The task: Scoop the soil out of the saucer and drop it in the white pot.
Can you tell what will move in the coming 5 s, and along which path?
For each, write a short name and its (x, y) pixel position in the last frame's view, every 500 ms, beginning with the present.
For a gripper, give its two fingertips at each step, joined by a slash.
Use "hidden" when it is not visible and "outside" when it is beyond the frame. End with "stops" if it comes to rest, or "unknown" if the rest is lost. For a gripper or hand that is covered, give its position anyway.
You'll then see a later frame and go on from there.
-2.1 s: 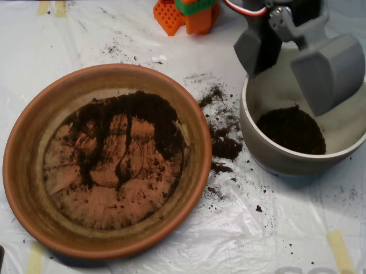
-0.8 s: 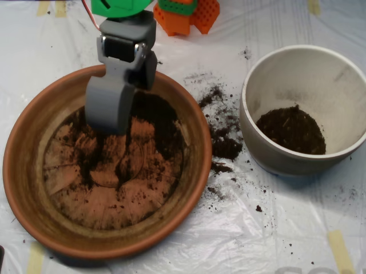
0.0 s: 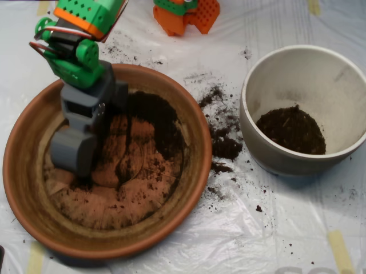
gripper: (105, 119)/(75, 170) (103, 135)/(82, 184) (95, 132)/(82, 160) (111, 119)/(104, 135) (131, 113)/(131, 113) (150, 126)/(150, 126) (206, 108)/(206, 108) (294, 77)/(297, 78) (293, 80)/(344, 100) (180, 85)/(174, 113) (103, 97)/(69, 120)

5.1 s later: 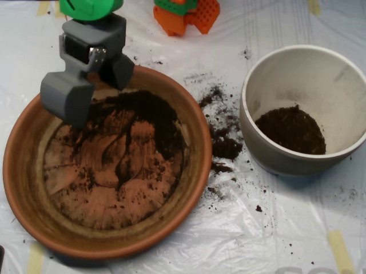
gripper: (99, 97)/(65, 117) (90, 100)/(57, 117) (84, 112)/(61, 128) (92, 115)/(83, 124) (116, 114)/(116, 114) (142, 121)/(142, 121) (221, 98)/(221, 98) (295, 74)/(315, 81) (292, 53)/(351, 64) (233, 33)/(245, 26) (222, 40)/(229, 35)

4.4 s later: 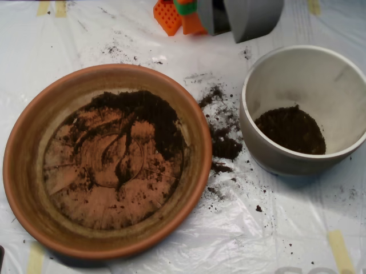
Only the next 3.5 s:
gripper: (241, 33)/(259, 26) (223, 37)/(230, 31) (218, 53)/(221, 51) (225, 71)/(225, 71) (228, 85)/(228, 85) (233, 91)/(233, 91) stops

